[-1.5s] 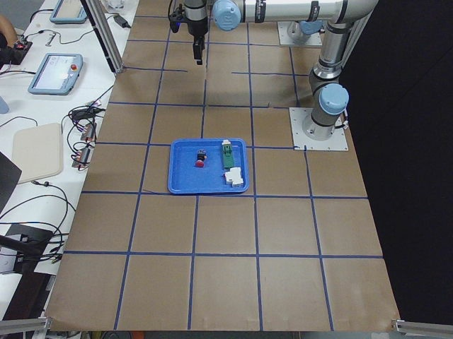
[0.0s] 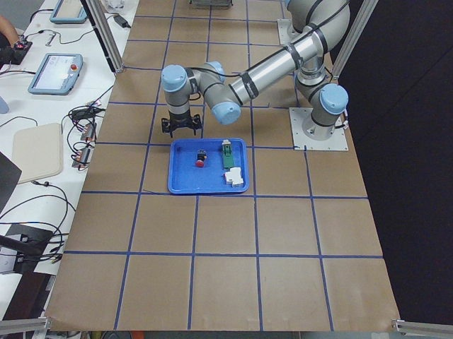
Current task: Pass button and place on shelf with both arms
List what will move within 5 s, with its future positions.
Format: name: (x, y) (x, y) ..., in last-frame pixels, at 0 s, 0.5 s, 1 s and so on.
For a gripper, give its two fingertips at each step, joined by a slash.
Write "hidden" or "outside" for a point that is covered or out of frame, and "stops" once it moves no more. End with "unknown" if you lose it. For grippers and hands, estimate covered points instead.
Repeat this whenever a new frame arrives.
red and black push button: (200, 158) (200, 158) (200, 157) (199, 148) (197, 139) (193, 104) (192, 72) (193, 44) (197, 19) hidden hidden
robot's left gripper: (174, 137)/(195, 135) (182, 156)/(202, 154) (188, 165)/(206, 163) (194, 163)/(204, 163) (191, 144)/(199, 144) (187, 104)/(196, 104) (189, 62)/(197, 63) (191, 34)/(199, 34) (196, 15)/(203, 14) (201, 9)/(209, 8) (204, 6)/(212, 4)

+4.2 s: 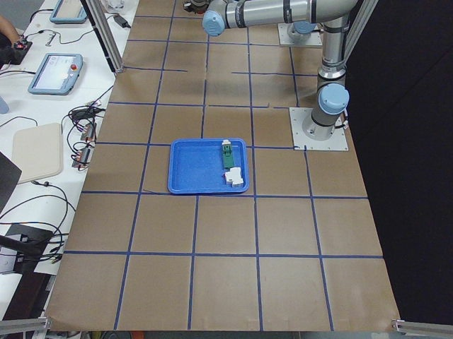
robot's left gripper: (197, 13)/(205, 11) (203, 8)/(210, 6) (204, 5)/(212, 3) (207, 1)/(215, 0) outside outside outside outside outside stops

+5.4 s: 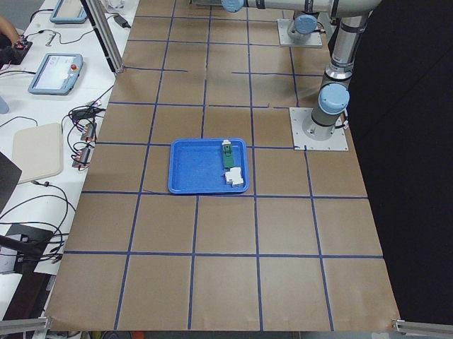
robot's left gripper: outside (208, 2)/outside (198, 33)/(211, 24) (200, 52)/(211, 42) (207, 60)/(212, 48) (214, 53)/(215, 39) (218, 46)/(219, 31) stops

